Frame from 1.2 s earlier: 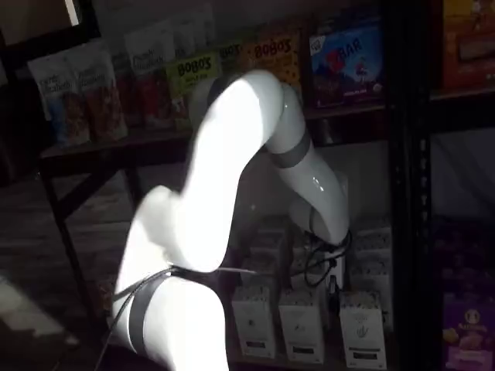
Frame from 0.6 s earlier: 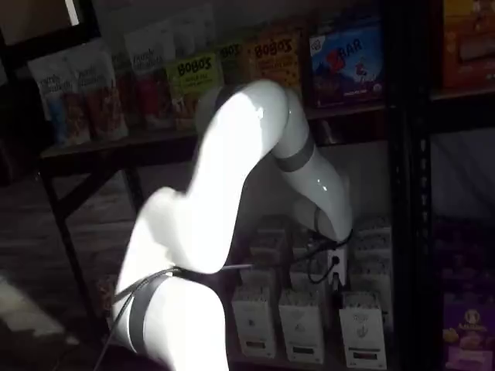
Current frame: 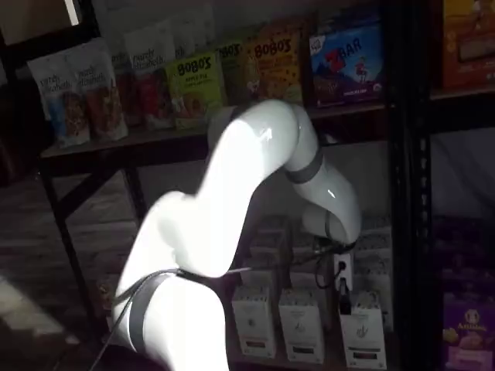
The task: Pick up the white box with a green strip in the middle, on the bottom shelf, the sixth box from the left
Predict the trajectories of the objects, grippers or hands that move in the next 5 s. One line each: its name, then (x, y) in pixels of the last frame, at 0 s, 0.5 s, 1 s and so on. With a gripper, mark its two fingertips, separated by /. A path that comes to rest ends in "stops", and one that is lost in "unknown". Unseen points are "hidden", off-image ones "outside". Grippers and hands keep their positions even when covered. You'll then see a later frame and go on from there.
white box with green strip: (362, 331) (362, 331) (362, 331) (362, 331) (362, 331) (362, 331) (357, 333) (349, 336) (334, 340) (320, 334) (307, 325)
gripper: (345, 311)/(346, 286) (350, 315)/(351, 290) (352, 318)/(353, 295) (351, 320)/(352, 297) (351, 319)/(352, 300) (351, 317)/(352, 302) (350, 317)/(351, 301) (341, 320)/(342, 304) (326, 323)/(328, 307) (308, 316)/(310, 300) (297, 307)/(300, 291)

